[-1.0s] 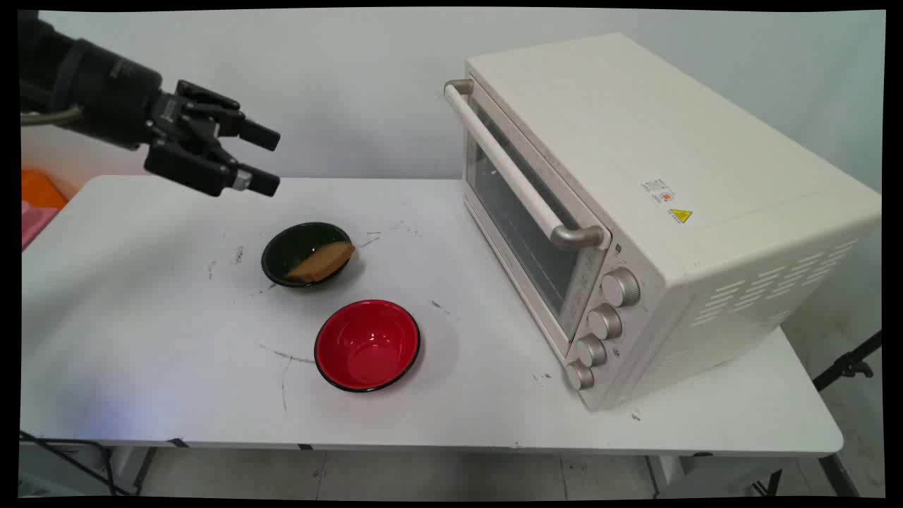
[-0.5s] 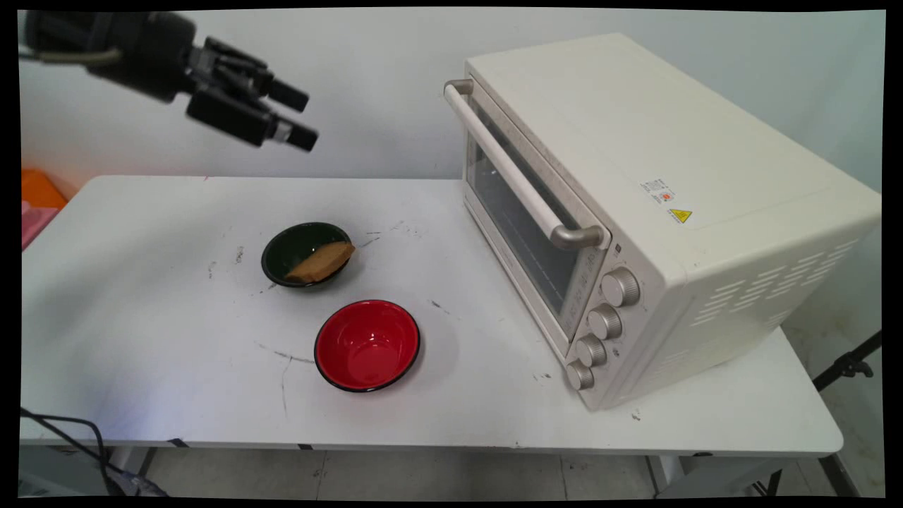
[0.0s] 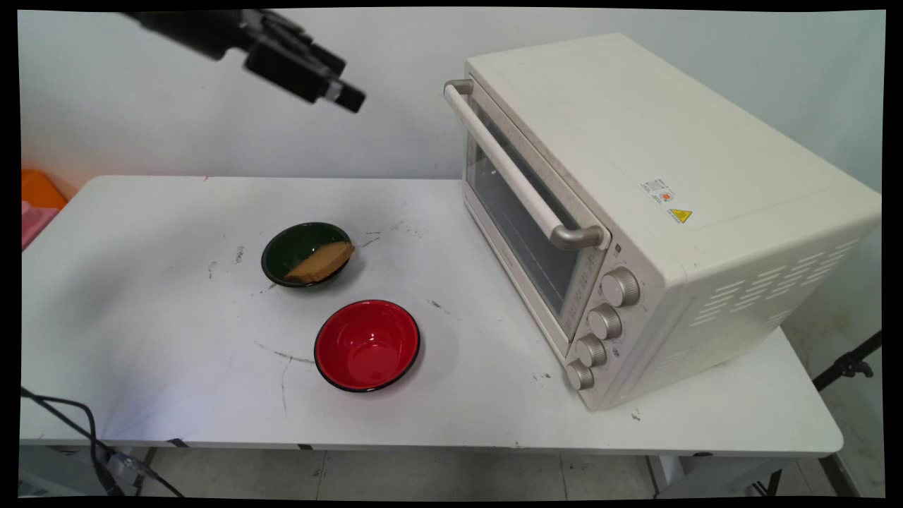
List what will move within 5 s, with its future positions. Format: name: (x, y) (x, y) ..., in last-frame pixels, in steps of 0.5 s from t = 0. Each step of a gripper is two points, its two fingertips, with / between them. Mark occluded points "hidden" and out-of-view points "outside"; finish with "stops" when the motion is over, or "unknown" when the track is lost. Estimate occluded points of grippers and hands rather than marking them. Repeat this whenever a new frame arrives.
glass oven door with handle: (522, 206) (522, 206) (522, 206) (522, 206) (522, 206) (522, 206) (521, 206) (514, 209) (502, 215) (486, 222) (475, 229)
black robot gripper: (361, 103)/(343, 68) (424, 90)/(413, 71) (469, 94)/(462, 82) (497, 114)/(491, 101) (507, 126)/(503, 113) (503, 129)/(504, 115) (505, 139)/(508, 126) (494, 152)/(497, 140) (466, 166)/(469, 155) (438, 180)/(445, 171) (420, 192)/(429, 184)

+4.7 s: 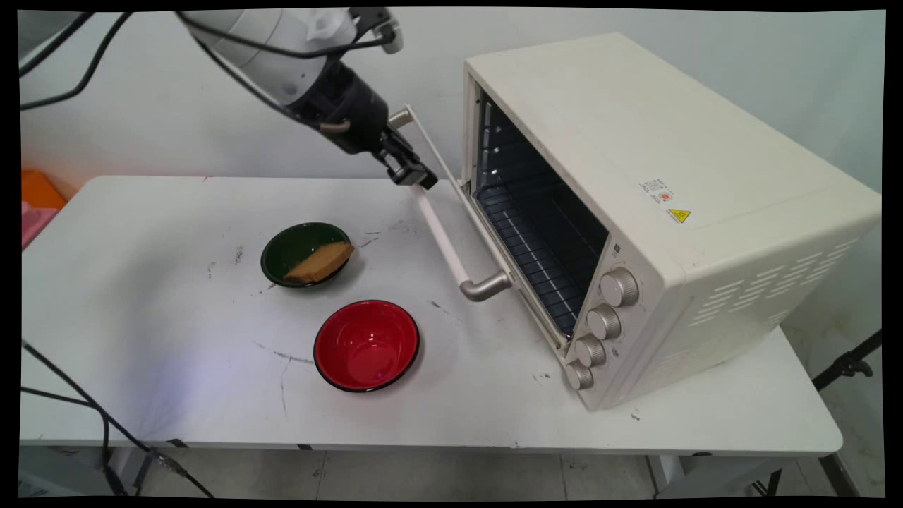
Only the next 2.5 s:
glass oven door with handle: (478, 226) (472, 231) (465, 237) (457, 247) (450, 257) (446, 262)
black robot gripper: (425, 186)/(433, 179) (416, 196)/(425, 188) (408, 207)/(416, 199) (397, 226)/(404, 217) (385, 244)/(392, 236) (380, 254)/(385, 246)

